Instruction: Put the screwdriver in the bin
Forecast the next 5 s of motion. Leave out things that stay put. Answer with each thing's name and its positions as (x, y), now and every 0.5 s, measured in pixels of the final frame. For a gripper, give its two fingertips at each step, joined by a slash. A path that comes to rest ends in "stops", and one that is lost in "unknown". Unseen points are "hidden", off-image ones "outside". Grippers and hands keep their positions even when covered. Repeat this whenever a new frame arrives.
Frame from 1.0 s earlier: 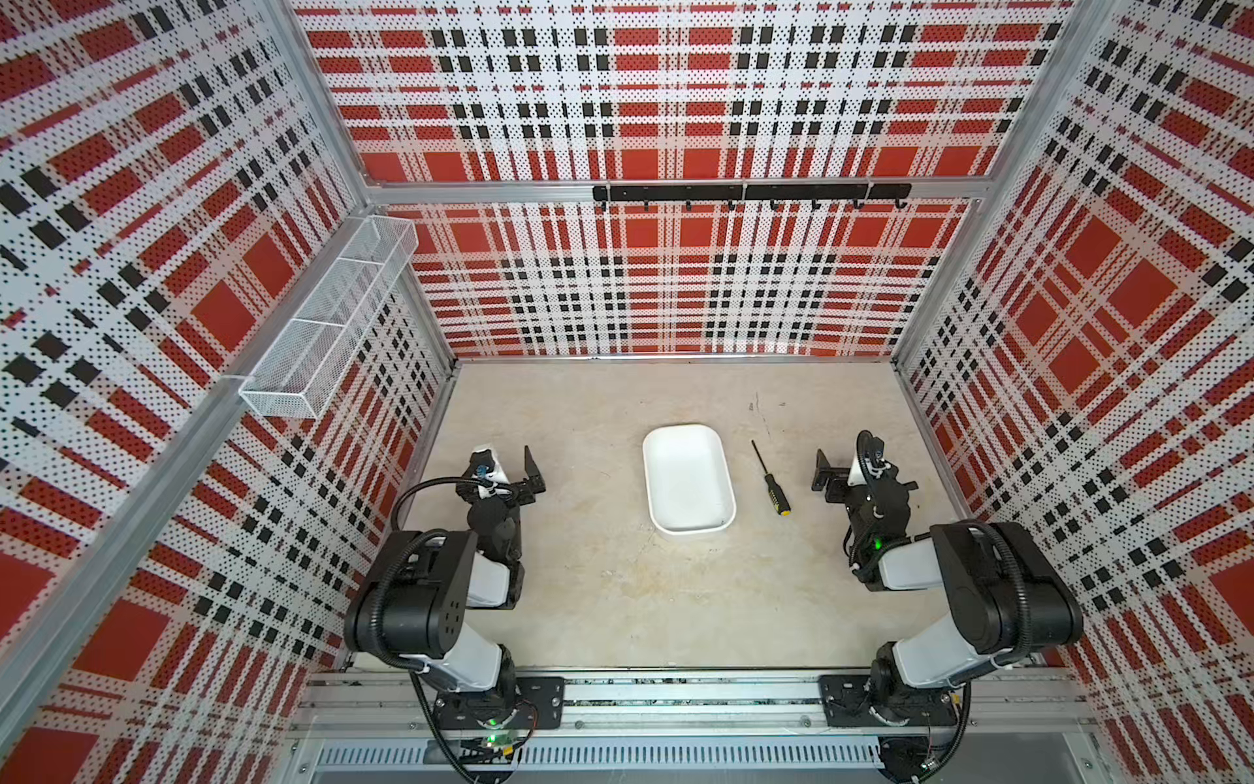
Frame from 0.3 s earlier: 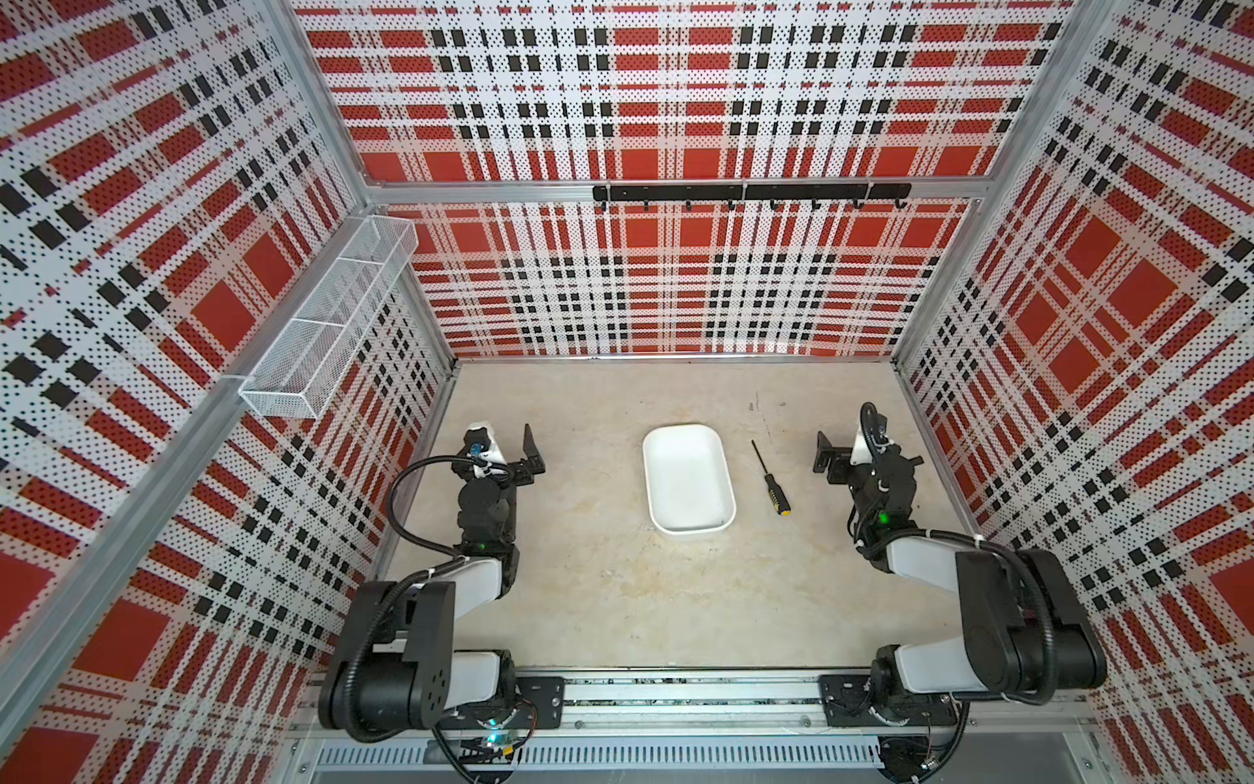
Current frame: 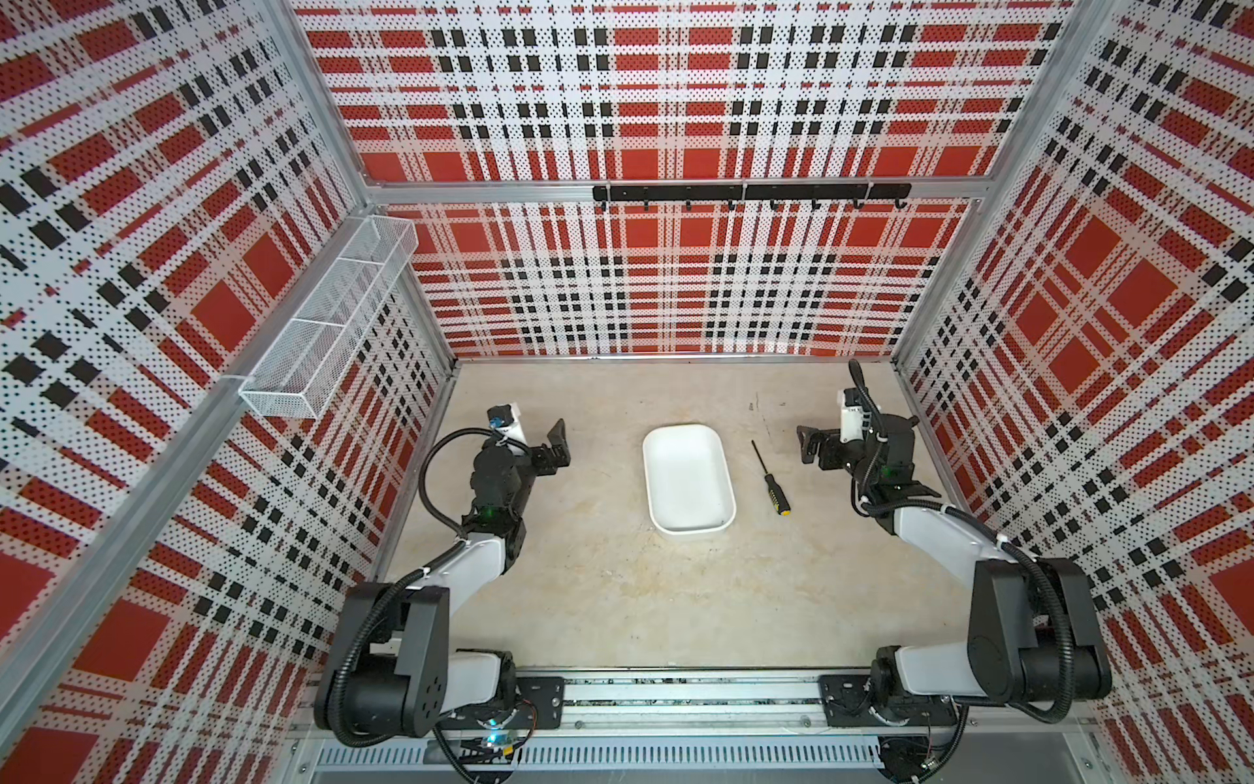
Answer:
black and yellow screwdriver: (772, 480) (772, 480) (772, 480) (772, 480) (772, 480) (772, 480) (778, 468) (751, 439) (710, 457) (690, 477) (686, 486)
left gripper: (562, 417)/(519, 412) (599, 440)/(574, 446) (617, 453)/(592, 455) (619, 455)/(592, 457) (619, 457)/(592, 457) (619, 459)/(592, 459) (619, 461)/(592, 461) (619, 461)/(592, 461) (619, 461)/(592, 461) (615, 459)/(587, 459) (609, 457)/(581, 457)
right gripper: (797, 427)/(831, 429) (765, 468)/(788, 468) (756, 496)/(784, 492) (764, 500)/(786, 494) (768, 498)/(786, 492) (770, 496)/(784, 492) (776, 484)/(790, 480) (748, 462)/(760, 461) (706, 479)/(718, 478) (685, 497)/(698, 495) (681, 506)/(696, 504)

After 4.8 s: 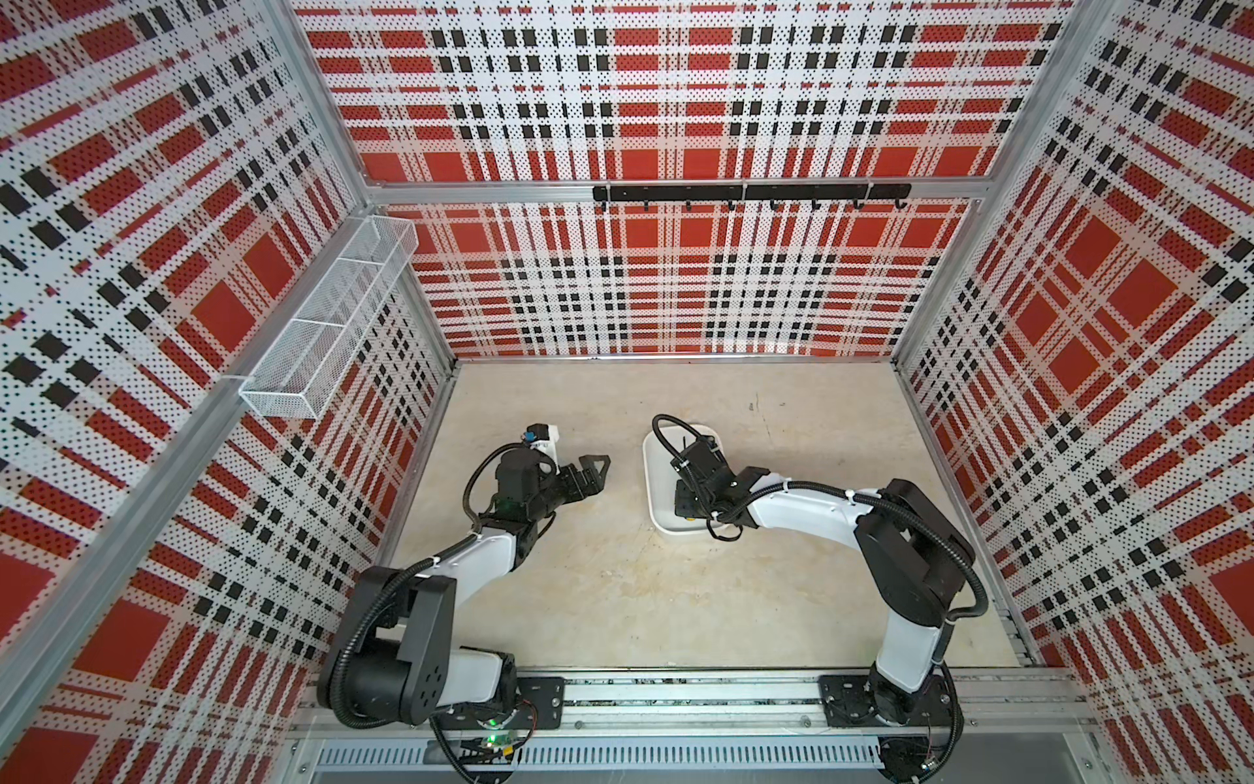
left gripper: (609, 457)/(582, 457) (607, 459)/(580, 459) (605, 461)/(578, 461) (602, 459)/(575, 459) (586, 441)/(562, 445) (539, 422)/(500, 420) (518, 434)/(474, 433) (519, 446)/(477, 448) (528, 446)/(488, 448) stops
right gripper: (682, 506)/(696, 504) (680, 508)/(696, 506) (676, 508)/(699, 506) (697, 483)/(719, 481) (799, 469)/(823, 470) (835, 468)/(863, 468) (839, 462)/(873, 462) (836, 463)/(875, 463) (830, 456)/(869, 456) (820, 450)/(860, 450) (811, 453)/(852, 453)

